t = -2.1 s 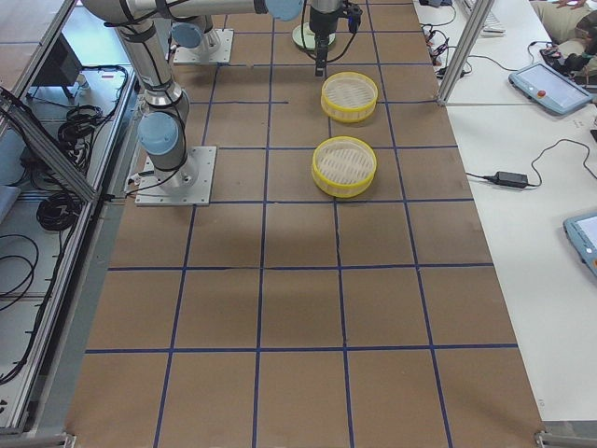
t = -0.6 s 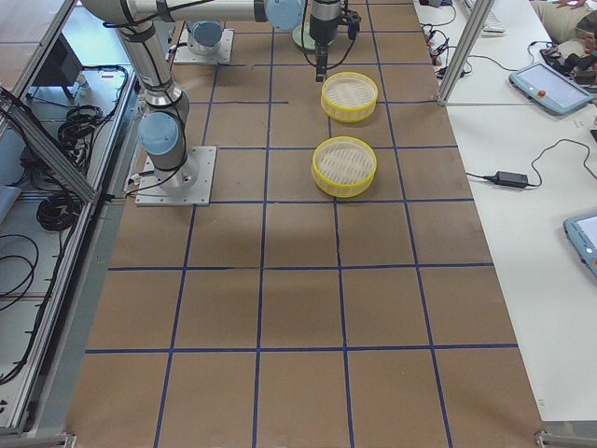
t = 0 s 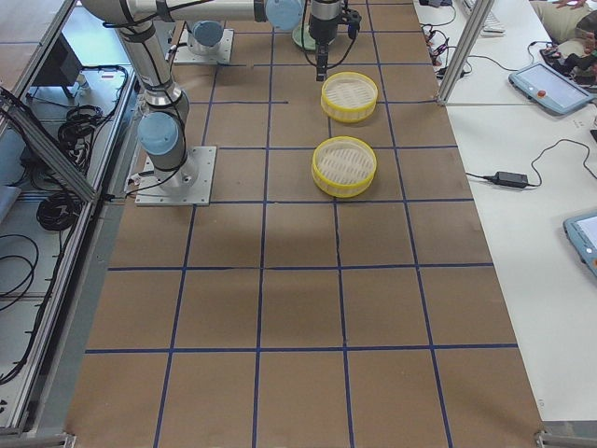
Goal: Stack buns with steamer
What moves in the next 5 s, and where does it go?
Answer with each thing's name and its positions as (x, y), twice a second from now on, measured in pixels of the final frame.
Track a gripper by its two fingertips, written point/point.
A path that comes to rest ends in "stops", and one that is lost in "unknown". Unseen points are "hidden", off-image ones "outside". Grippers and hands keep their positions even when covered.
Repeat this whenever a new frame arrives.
robot's left gripper: (312, 25)/(309, 33) (312, 27)/(311, 29) (329, 18)/(329, 19) (342, 42)/(343, 43) (349, 70)/(349, 70) (350, 81)/(351, 83) (348, 80)/(352, 88) (347, 77)/(350, 85) (350, 56)/(353, 63) (345, 33)/(346, 40) (337, 22)/(339, 29)
robot's right gripper: (319, 62)/(320, 80) (319, 62)/(320, 80) (319, 65)/(319, 83) (327, 100)/(326, 121) (339, 149)/(339, 171) (341, 171)/(343, 194) (339, 174)/(341, 197) (347, 173)/(347, 196) (348, 175)/(347, 194) (346, 183)/(346, 190) (344, 187)/(344, 190)

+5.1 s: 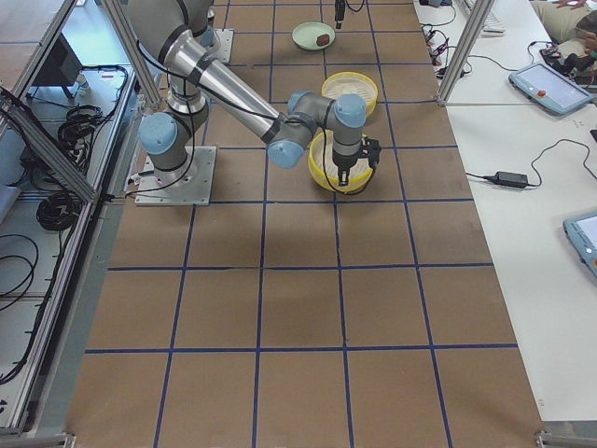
yellow steamer basket: (340, 161) (339, 135) (338, 109) (337, 82) (336, 80) (343, 85) (348, 84) stops
robot's left gripper: (336, 22)/(337, 29) (327, 26)/(328, 35) (320, 32)/(322, 40) (319, 36)/(321, 43) (322, 37)/(322, 38) (327, 24)/(327, 25) (331, 18)/(331, 19) stops
robot's right gripper: (343, 184)/(343, 186) (345, 144)/(345, 146) (343, 99)/(342, 101) (337, 96)/(337, 97) (336, 96)/(336, 97) (342, 98)/(342, 99) stops

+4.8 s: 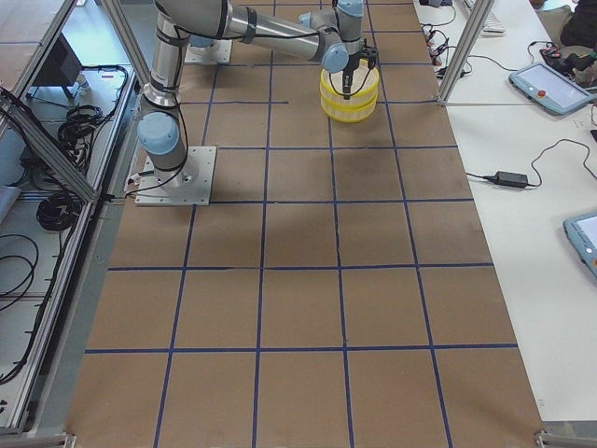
robot's left gripper: (332, 19)/(332, 19) (332, 19)/(332, 19) (331, 19)/(332, 19) (335, 15)/(335, 16) (340, 18)/(341, 19) (334, 43)/(334, 44) (345, 68)/(345, 68) (349, 66)/(354, 72) (352, 52)/(359, 61) (351, 37)/(358, 45) outside/(328, 2)
robot's right gripper: (346, 97)/(346, 99) (346, 98)/(346, 99) (347, 95)/(346, 101) (350, 87)/(349, 97) (344, 75)/(342, 92) (331, 70)/(330, 88) (328, 60)/(326, 80) (328, 60)/(326, 80) (328, 58)/(326, 78) (327, 58)/(326, 78) (323, 57)/(322, 76)

